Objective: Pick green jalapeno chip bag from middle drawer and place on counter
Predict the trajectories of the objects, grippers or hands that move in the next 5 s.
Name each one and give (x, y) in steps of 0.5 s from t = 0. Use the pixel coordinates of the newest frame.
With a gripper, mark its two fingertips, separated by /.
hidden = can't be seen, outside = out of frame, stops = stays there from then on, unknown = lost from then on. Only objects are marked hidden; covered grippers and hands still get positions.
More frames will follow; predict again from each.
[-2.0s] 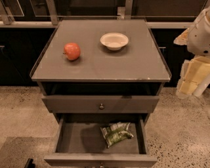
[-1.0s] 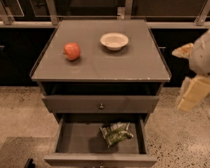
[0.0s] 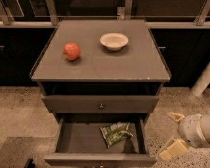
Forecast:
robot gripper: (168, 114)/(158, 159) (166, 117)/(154, 159) (161, 126)/(145, 159) (158, 128)/(142, 159) (155, 129)/(138, 157) (144, 128)/(128, 153) (140, 127)/(124, 153) (140, 127)/(124, 150) (136, 125)/(120, 146) (130, 124)/(115, 144) (131, 124)/(115, 144)

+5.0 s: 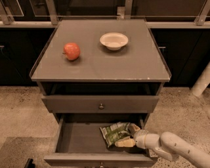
green jalapeno chip bag: (116, 134) (116, 133) (115, 133) (114, 133) (113, 133) (113, 133) (114, 134) (120, 139) (122, 137) (116, 127) (106, 105)
robot gripper: (131, 124)/(115, 144) (131, 122)/(114, 141) (130, 120)/(113, 139) (126, 123)/(114, 136) (122, 125)/(115, 132) (119, 126)/(117, 130) (121, 127)/(119, 130) (129, 130)/(127, 134) (132, 127)/(131, 130) (129, 116)/(128, 120) (123, 92)/(121, 96)

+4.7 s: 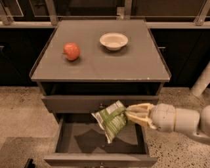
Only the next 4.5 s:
green jalapeno chip bag: (112, 120) (104, 98) (100, 80) (104, 66) (121, 55) (135, 49) (142, 52) (140, 58) (139, 58) (142, 61)
robot gripper: (127, 109)/(125, 113) (121, 83)/(119, 88) (118, 64)/(116, 70) (121, 51)/(120, 56) (136, 40)/(134, 45) (148, 35)/(147, 39) (155, 40)/(153, 44) (152, 47)/(151, 50) (152, 47)/(151, 50) (155, 44)/(148, 57)

